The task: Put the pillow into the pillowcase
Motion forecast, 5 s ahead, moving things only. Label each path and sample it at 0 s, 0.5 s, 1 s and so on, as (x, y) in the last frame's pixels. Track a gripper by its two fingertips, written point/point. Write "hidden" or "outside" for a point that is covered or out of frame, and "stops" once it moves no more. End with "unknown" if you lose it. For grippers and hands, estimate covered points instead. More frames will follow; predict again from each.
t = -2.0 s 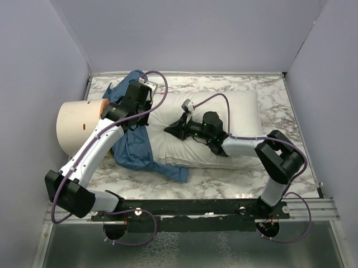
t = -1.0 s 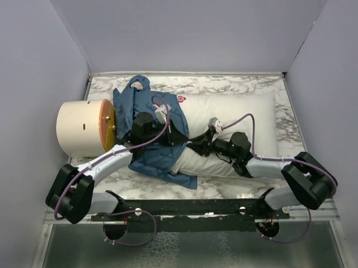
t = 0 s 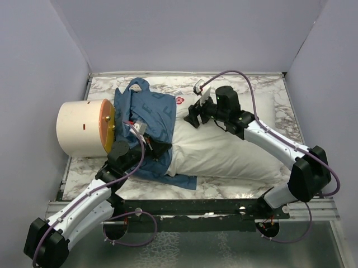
white pillow: (217, 137) (217, 138) (217, 140) (217, 140) (219, 140) (224, 141) (229, 142) (227, 144) (225, 145) (223, 144) (221, 139)
blue lettered pillowcase: (146, 132) (147, 134) (147, 135) (149, 134) (152, 132) (157, 127) (162, 122) (158, 129) (156, 130) (156, 125) (154, 122)
robot's left gripper: (172, 145)/(172, 145) (171, 125)/(180, 128) (172, 112)/(182, 114) (177, 111)/(177, 111) (210, 94)/(210, 94) (199, 128)/(199, 128) (194, 136)/(194, 136) (190, 132)/(190, 132) (206, 111)/(206, 111) (205, 97)/(209, 98) (162, 124)/(175, 126)
robot's right gripper: (186, 117)/(195, 107) (190, 118)/(191, 117) (192, 120)/(192, 119) (191, 119)/(192, 119) (197, 99)/(197, 98) (201, 123)/(203, 120) (206, 118)/(221, 103) (205, 120)/(209, 117) (203, 118)/(203, 117) (209, 104)/(214, 102) (201, 127)/(211, 108)

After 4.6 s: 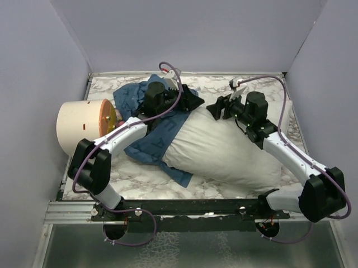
white pillow: (223, 143) (220, 138) (221, 137) (220, 134) (220, 132) (216, 127) (210, 118) (210, 116) (208, 116) stops
blue lettered pillowcase: (155, 124) (153, 122) (152, 119) (152, 117) (152, 113) (150, 109) (145, 113) (146, 113) (143, 114) (142, 113) (143, 117)
robot's left gripper: (197, 99)/(203, 100) (160, 132)/(172, 133) (157, 166)/(164, 161) (156, 166)/(165, 161) (162, 160)/(165, 158) (178, 147)/(178, 147) (183, 155)/(183, 155) (182, 154)/(182, 154) (182, 151)/(182, 151) (190, 154)/(193, 154) (181, 142)/(189, 145)
robot's right gripper: (207, 106)/(218, 100) (198, 138)/(205, 116) (187, 153)/(193, 134) (186, 132)/(190, 127) (186, 132)/(189, 128) (178, 109)/(180, 108) (173, 119)/(174, 118) (178, 136)/(186, 119) (173, 121)/(174, 120) (171, 123)/(172, 121) (187, 143)/(197, 124)

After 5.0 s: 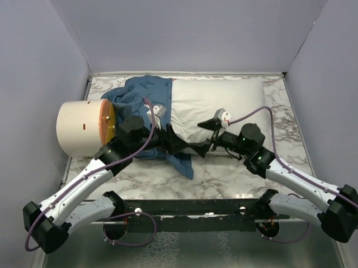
white pillow: (206, 116) (207, 124) (209, 132) (209, 134) (211, 128) (234, 100) (231, 119) (230, 117) (220, 116) (210, 118) (208, 119)
blue lettered pillowcase: (143, 117) (143, 125) (143, 132) (142, 134) (146, 123) (160, 78) (160, 104) (160, 103) (152, 103) (144, 109) (142, 118)
robot's left gripper: (180, 141)/(189, 144) (158, 92)/(170, 94) (159, 95)/(172, 95) (167, 98)/(174, 100) (182, 86)/(182, 86) (197, 82)/(197, 82) (188, 126)/(188, 126) (186, 128)/(186, 128) (186, 126)/(186, 126) (181, 139)/(185, 141) (171, 91)/(187, 99)
robot's right gripper: (188, 142)/(198, 123) (196, 75)/(209, 67) (191, 102)/(191, 101) (190, 104)/(191, 103) (192, 96)/(193, 95) (214, 81)/(215, 80) (202, 138)/(205, 127) (196, 109)/(207, 94) (191, 110)/(192, 109) (177, 118)/(178, 117) (178, 124)/(178, 123)

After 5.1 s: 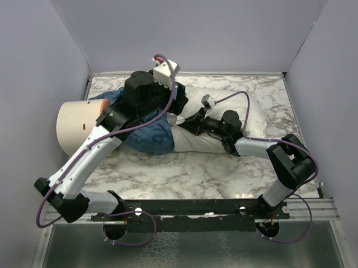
white pillow: (208, 119) (208, 119) (210, 118) (218, 115) (219, 122) (218, 122) (219, 123) (219, 123) (219, 123) (216, 123) (207, 124)
blue lettered pillowcase: (142, 119) (142, 118) (149, 111) (160, 97) (159, 112) (158, 111) (160, 115) (159, 115) (158, 115) (160, 117) (157, 120)
robot's left gripper: (171, 90)/(188, 99) (173, 95)/(180, 100) (210, 77)/(210, 77) (200, 106)/(200, 106) (183, 129)/(183, 129) (176, 130)/(178, 131) (185, 93)/(198, 98) (192, 94)/(207, 103) (192, 97)/(193, 97) (230, 75)/(231, 75) (223, 115)/(223, 115)
robot's right gripper: (178, 124)/(178, 123) (178, 125)/(179, 124) (180, 111)/(181, 110) (189, 128)/(191, 125) (204, 131)/(216, 112) (217, 113)/(232, 107) (217, 115)/(222, 112) (217, 115)/(221, 113) (216, 116)/(221, 113) (211, 109)/(212, 108) (210, 117)/(211, 117)

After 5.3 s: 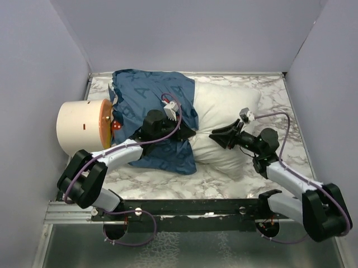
white pillow: (201, 124) (200, 126) (199, 128) (198, 130) (198, 130) (198, 129) (198, 125) (200, 112) (200, 105) (200, 110) (200, 113)
blue lettered pillowcase: (155, 122) (156, 122) (158, 123) (159, 123) (159, 123) (158, 123) (158, 119) (154, 110) (152, 105) (151, 107) (151, 112)
robot's left gripper: (195, 133)/(196, 133) (195, 135)/(195, 136) (193, 138)/(194, 139) (180, 90)/(195, 95) (187, 89)/(201, 97) (188, 89)/(189, 90) (222, 69)/(222, 69) (215, 118)/(215, 118) (208, 140)/(208, 140) (208, 144)/(208, 144) (192, 135)/(200, 142)
robot's right gripper: (210, 134)/(213, 130) (205, 96)/(219, 87) (207, 105)/(208, 105) (208, 109)/(209, 108) (207, 110)/(208, 110) (207, 111)/(208, 111) (207, 91)/(207, 90) (208, 119)/(209, 119) (210, 137)/(217, 120) (200, 112)/(209, 104) (200, 116)/(200, 116)

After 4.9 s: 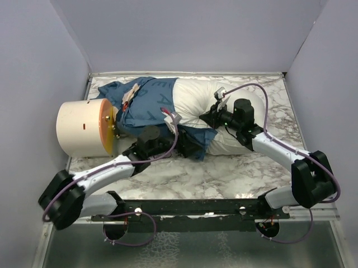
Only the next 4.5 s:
white pillow: (200, 113) (200, 113) (200, 113) (201, 116) (202, 121) (201, 126) (203, 129) stops
blue lettered pillowcase: (151, 112) (151, 113) (150, 114) (149, 117) (148, 121) (148, 131) stops
robot's left gripper: (197, 142)/(203, 147) (174, 105)/(186, 108) (167, 114)/(170, 115) (192, 98)/(192, 98) (203, 128)/(203, 128) (194, 149)/(194, 149) (190, 151)/(191, 151) (171, 101)/(182, 105) (168, 96)/(176, 98) (172, 95)/(172, 95)
robot's right gripper: (201, 116)/(201, 116) (199, 117)/(199, 116) (199, 117)/(200, 117) (198, 112)/(199, 111) (198, 128)/(198, 128) (196, 130)/(204, 114) (188, 114)/(193, 110) (191, 114)/(192, 113) stops

